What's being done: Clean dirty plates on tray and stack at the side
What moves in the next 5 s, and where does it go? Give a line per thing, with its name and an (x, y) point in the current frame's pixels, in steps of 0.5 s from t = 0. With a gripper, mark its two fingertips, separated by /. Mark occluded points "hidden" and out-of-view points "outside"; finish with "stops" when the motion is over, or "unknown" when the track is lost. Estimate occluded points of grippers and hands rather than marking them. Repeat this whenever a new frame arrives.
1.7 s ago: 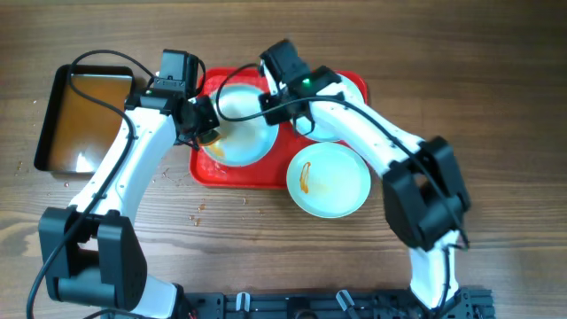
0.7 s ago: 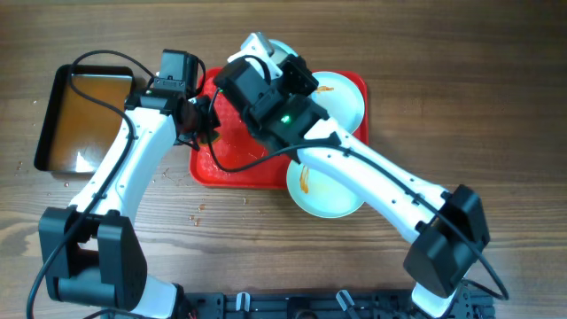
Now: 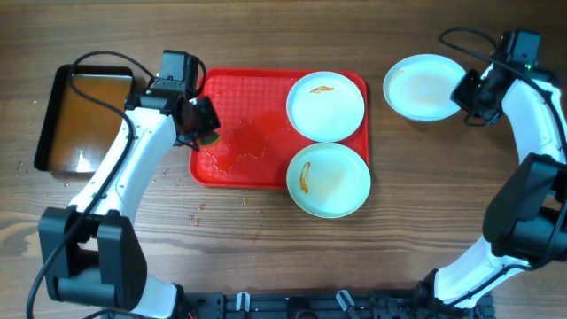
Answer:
pale blue plate: (424, 88) (422, 94) (420, 100) stops
pale blue plate: (326, 106) (323, 106) (321, 106) (272, 123) (256, 129) (256, 129) (254, 128) (252, 126) (252, 126) (252, 126) (240, 130)
pale green plate: (329, 180) (329, 180) (329, 180) (329, 180) (329, 180) (329, 180) (328, 162) (327, 144) stops
robot's right gripper: (463, 101)/(463, 101) (357, 95)/(383, 102) (337, 117)/(360, 128) (300, 123)/(300, 123) (313, 122)/(341, 123) (344, 151)/(345, 151) (340, 146)/(340, 146) (325, 111)/(328, 111) (280, 90)/(312, 88) (272, 105)/(296, 102) (268, 115)/(270, 114)

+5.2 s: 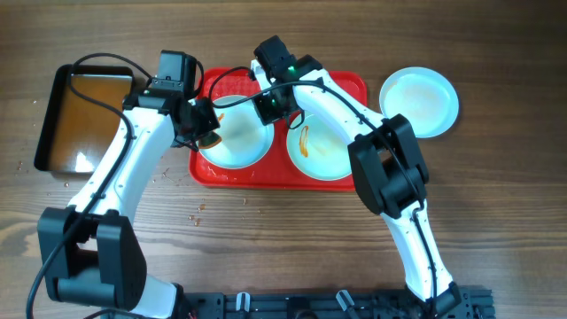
pale blue plate: (235, 132) (235, 132) (235, 132) (234, 133) (233, 135) (237, 134) (248, 130) (244, 136) (244, 136) (239, 138) (239, 138)
orange and green sponge: (211, 135) (211, 135) (211, 135) (211, 135) (211, 135) (215, 134) (226, 133) (232, 135) (224, 145) (211, 126) (234, 137)
robot's left gripper: (204, 128)/(204, 128) (204, 128)/(204, 128) (204, 128)/(204, 128) (204, 129)/(204, 129) (204, 129)/(204, 129) (205, 126)/(206, 126) (223, 127)/(223, 127) (230, 131)/(231, 131) (216, 143)/(216, 143) (208, 116)/(208, 116) (232, 134)/(233, 134)
robot's right gripper: (265, 114)/(266, 114) (267, 127)/(286, 126) (263, 135)/(276, 137) (263, 133)/(276, 135) (267, 136)/(273, 137) (277, 127)/(278, 127) (280, 118)/(280, 118) (274, 121)/(275, 121) stops

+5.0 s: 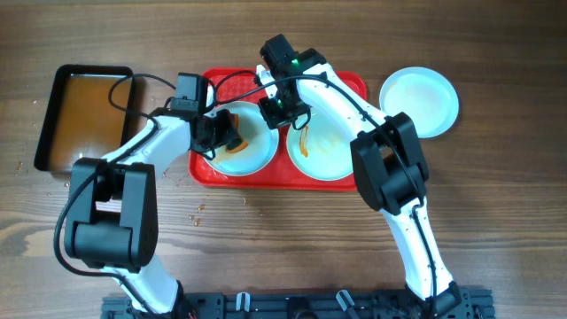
pale blue plate: (239, 138) (239, 138) (239, 139) (239, 139) (238, 138) (239, 139) (235, 139) (238, 138) (255, 107) (261, 77) (262, 82)
orange and green sponge: (234, 137) (215, 132) (215, 129) (225, 144) (216, 149) (228, 147) (215, 150) (192, 131) (186, 132) (195, 135) (195, 135)
robot's left gripper: (232, 134)/(233, 134) (201, 138)/(201, 138) (217, 111)/(217, 111) (225, 144)/(225, 144) (185, 134)/(185, 134) (226, 139)/(226, 139) (206, 149)/(206, 149) (182, 125)/(182, 125) (181, 129)/(181, 129) (189, 130)/(189, 130) (189, 130)/(189, 130)
robot's right gripper: (272, 123)/(272, 123) (269, 124)/(270, 124) (272, 123)/(272, 123) (272, 123)/(272, 123) (271, 124)/(271, 124) (272, 123)/(272, 123) (271, 123)/(271, 123) (272, 123)/(272, 123) (283, 82)/(283, 82) (273, 48)/(273, 47) (271, 57)/(271, 57)

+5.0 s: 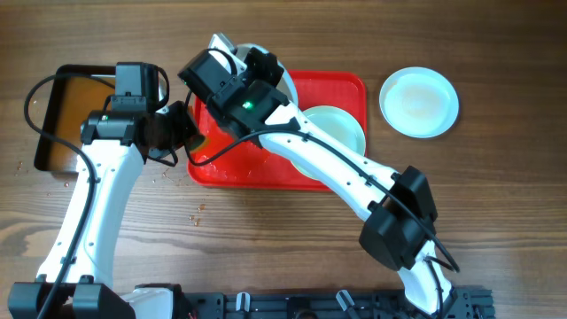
pale blue plate: (262, 82) (287, 85) (393, 80) (415, 98) (420, 102) stops
pale green plate: (325, 143) (325, 143) (325, 143) (325, 143) (325, 143) (325, 143) (325, 143) (315, 135) (276, 130) stops
robot's right gripper: (271, 57)/(271, 57) (327, 69)/(328, 69) (439, 88)/(439, 88) (438, 96)/(467, 115) (352, 129)/(368, 136) (333, 145)/(375, 158) (334, 160)/(359, 171) (337, 159)/(343, 162) (307, 139)/(318, 141) (299, 94)/(324, 87) (305, 119)/(316, 116)

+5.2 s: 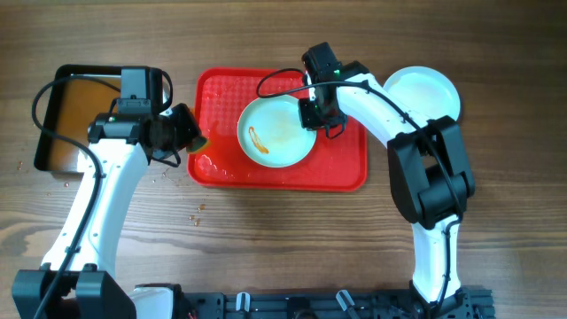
pale green plate: (276, 130) (254, 137) (248, 131) (246, 128) (246, 128) (247, 132) stops
orange and green sponge: (196, 137) (201, 128) (234, 134) (235, 134) (236, 136) (247, 138) (247, 140) (232, 138) (230, 133) (239, 141) (236, 130)
robot's left gripper: (191, 132)/(191, 132) (198, 122)/(198, 121) (232, 131)/(232, 131) (233, 130)/(233, 130) (233, 131)/(233, 131) (245, 127)/(245, 127) (248, 137)/(248, 137) (211, 138)/(211, 138) (239, 126)/(239, 126) (229, 137)/(229, 137) (208, 120)/(208, 120)
robot's right gripper: (309, 124)/(316, 123) (292, 138)/(292, 138) (283, 136)/(283, 136) (263, 127)/(298, 125) (279, 119)/(292, 117) (282, 128)/(282, 128) stops

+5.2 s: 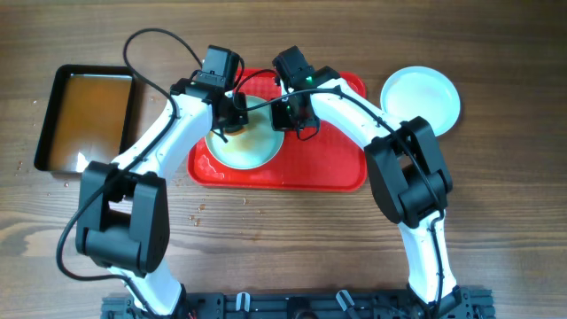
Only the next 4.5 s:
pale green plate: (245, 132) (245, 131) (244, 131) (243, 130) (244, 129) (253, 113) (287, 73) (308, 50) (316, 46) (365, 47)
orange and green sponge: (235, 125) (241, 133) (224, 122) (219, 122) (232, 142) (218, 138) (216, 146) (222, 147) stops
robot's left gripper: (230, 115)/(230, 115) (242, 130)/(242, 130) (207, 119)/(207, 119) (210, 110)/(210, 110) (223, 139)/(223, 139) (186, 119)/(186, 119) (207, 135)/(207, 135) (219, 138)/(219, 138) stops
robot's right gripper: (280, 125)/(281, 125) (281, 124)/(282, 124) (277, 124)/(278, 124) (281, 123)/(281, 123) (281, 123)/(281, 123) (283, 125)/(283, 125) (324, 67)/(324, 67) (351, 30)/(351, 30) (336, 16)/(336, 16) (385, 38)/(385, 38)

